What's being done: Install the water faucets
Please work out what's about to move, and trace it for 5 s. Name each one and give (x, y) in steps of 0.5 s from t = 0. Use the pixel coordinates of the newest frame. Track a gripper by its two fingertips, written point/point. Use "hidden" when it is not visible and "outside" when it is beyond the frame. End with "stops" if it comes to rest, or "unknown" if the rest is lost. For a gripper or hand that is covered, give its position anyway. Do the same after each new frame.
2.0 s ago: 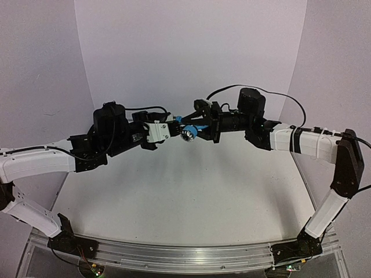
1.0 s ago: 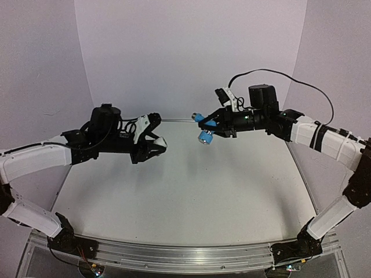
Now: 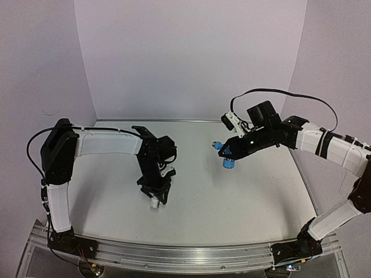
blue faucet: (228, 153) (227, 155) (222, 159) (210, 165) (208, 165) (203, 157) (198, 151) (198, 144) (196, 139) (197, 139) (217, 152)
white pipe elbow fitting: (155, 201) (149, 208) (146, 212) stops
left gripper: (150, 197)/(164, 204) (148, 195)/(164, 201) (163, 184)/(175, 187) (197, 161)/(200, 159) (202, 158)/(203, 155) (198, 151)/(199, 148) (193, 144)/(194, 141) (192, 137)/(192, 135) (189, 132)/(189, 130) (179, 130)/(169, 138) (139, 187)/(159, 189)
right gripper: (219, 153)/(223, 148) (218, 155)/(222, 150) (212, 159)/(216, 153) (201, 166)/(204, 158) (198, 166)/(202, 158) (196, 162)/(202, 150) (203, 142)/(207, 139) (194, 140)/(197, 137) (187, 137)/(191, 133) (190, 137)/(194, 134) (209, 151)/(214, 146)

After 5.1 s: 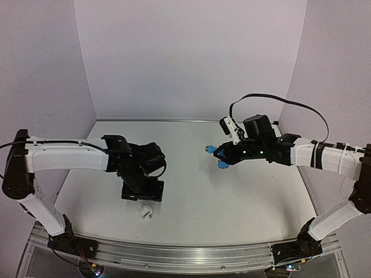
blue faucet: (221, 155) (223, 154) (222, 150) (217, 139) (199, 133) (190, 133) (186, 134) (184, 133) (183, 134) (181, 136) (181, 136)
white pipe elbow fitting: (146, 212) (146, 212) (147, 196) (152, 157) (151, 135) (150, 132) (149, 131) (148, 131) stops
left gripper: (131, 199)/(158, 200) (136, 207)/(156, 212) (144, 193)/(155, 200) (158, 150)/(154, 161) (159, 127)/(155, 141) (158, 123)/(155, 138) (157, 122)/(154, 137) (156, 122)/(154, 137) (156, 124)/(154, 138) (154, 125)/(152, 137) (155, 125)/(151, 136)
right gripper: (213, 153)/(219, 148) (215, 153)/(221, 146) (215, 150)/(220, 142) (210, 140)/(212, 132) (191, 136)/(192, 126) (183, 136)/(184, 125) (178, 137)/(179, 126) (176, 136)/(177, 126) (175, 137)/(176, 126) stops

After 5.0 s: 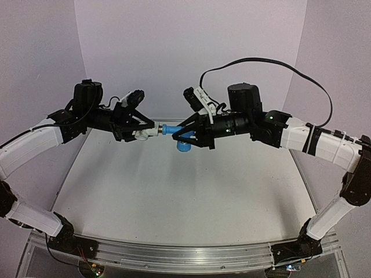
blue faucet: (181, 136) (179, 134) (175, 134) (176, 140) (178, 147) (175, 147) (175, 147) (176, 146) (177, 141) (182, 139) (185, 135)
white pipe elbow fitting: (146, 131) (146, 128) (146, 124) (145, 131) (144, 141) (142, 139) (143, 138) (144, 135) (147, 128) (150, 124) (151, 119)
left gripper: (155, 125)/(151, 136) (154, 123)/(151, 130) (153, 120)/(151, 125) (153, 128)/(151, 131) (152, 138)/(151, 140) (150, 138)/(150, 137) (151, 141)/(150, 134) (151, 141)/(150, 129) (153, 135)/(153, 121) (156, 133)/(158, 117) (156, 130)/(161, 111)
right gripper: (172, 136)/(176, 127) (170, 133)/(174, 127) (167, 135)/(171, 127) (168, 141)/(172, 133) (170, 148)/(174, 139) (166, 148)/(171, 139) (166, 148)/(171, 139) (166, 147)/(171, 138) (167, 141)/(172, 134) (171, 139)/(175, 131) (172, 135)/(178, 127)

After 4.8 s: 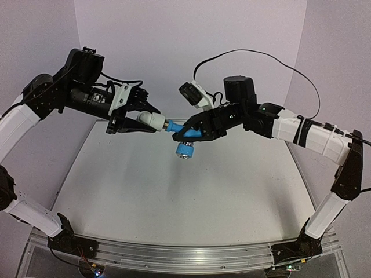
blue faucet: (185, 137) (186, 132) (183, 128) (180, 127) (175, 135) (175, 133) (184, 127) (198, 120) stops
white pipe elbow fitting: (151, 120) (150, 117) (146, 116) (143, 115) (141, 124) (142, 120) (155, 109) (171, 100) (175, 98) (173, 100) (172, 102)
left gripper: (157, 131)/(161, 112) (155, 128)/(161, 107) (151, 125)/(156, 106) (148, 124)/(153, 107) (149, 132)/(161, 113) (157, 136)/(164, 107) (152, 133)/(148, 91) (144, 74)/(137, 66) (158, 78)/(154, 98) (167, 90)/(165, 107) (177, 94)/(168, 108)
right gripper: (172, 137)/(177, 129) (173, 133)/(179, 124) (169, 129)/(175, 120) (166, 128)/(172, 119) (162, 136)/(168, 127) (164, 132)/(170, 125) (175, 125)/(179, 120) (190, 119)/(194, 112) (195, 118)/(199, 111) stops

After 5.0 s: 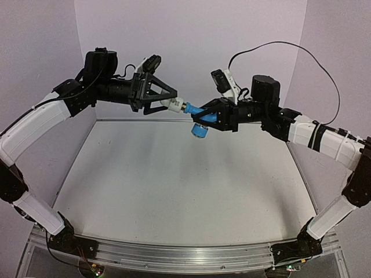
blue faucet: (201, 119) (199, 118) (200, 121) (202, 122) (195, 116) (202, 114) (212, 114) (211, 114) (206, 113) (199, 112) (195, 111)
white pipe elbow fitting: (172, 102) (171, 100) (173, 100) (173, 106) (164, 105) (171, 103) (183, 103) (181, 103) (176, 103) (168, 103) (164, 102)
left gripper: (177, 94)/(169, 108) (180, 97)/(175, 103) (183, 106)/(179, 99) (178, 116)/(184, 99) (168, 121)/(184, 101) (161, 93)/(165, 89) (154, 58)/(143, 74) (177, 86)/(168, 102) (179, 99)/(174, 106) (170, 106)/(170, 99) (162, 101)/(164, 89)
right gripper: (192, 118)/(197, 110) (191, 117)/(196, 110) (190, 119)/(196, 112) (190, 120)/(195, 113) (184, 114)/(189, 108) (192, 113)/(197, 107) (204, 114)/(208, 107) (203, 114)/(207, 106) (197, 113)/(201, 105) (188, 111)/(193, 104) (184, 109)/(189, 104)

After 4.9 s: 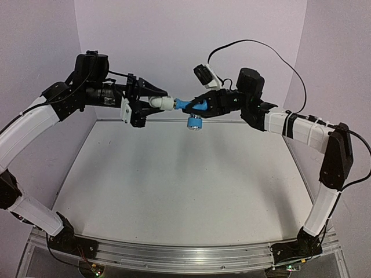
blue faucet: (194, 111) (200, 110) (203, 110) (202, 111) (198, 110) (202, 112) (202, 118) (197, 126) (189, 128) (188, 126) (184, 125)
white pipe elbow fitting: (162, 103) (171, 99) (177, 99) (175, 100) (173, 93) (188, 97) (185, 107) (177, 119) (168, 122) (167, 120) (169, 115)
left gripper: (164, 111)/(168, 93) (154, 65)/(149, 71) (162, 61)/(155, 83) (181, 87)/(177, 107) (184, 96)/(180, 102) (168, 105)/(167, 103) (166, 107)/(162, 116) (168, 109)/(163, 130) (172, 111)/(170, 133) (173, 112)/(171, 128) (176, 107)/(170, 120)
right gripper: (182, 109)/(187, 104) (190, 108)/(195, 103) (195, 108)/(200, 103) (194, 109)/(199, 103) (190, 108)/(194, 104) (196, 108)/(200, 105) (195, 117)/(199, 112) (191, 128)/(194, 119) (183, 131)/(187, 122) (180, 128)/(185, 119) (177, 125)/(183, 118)

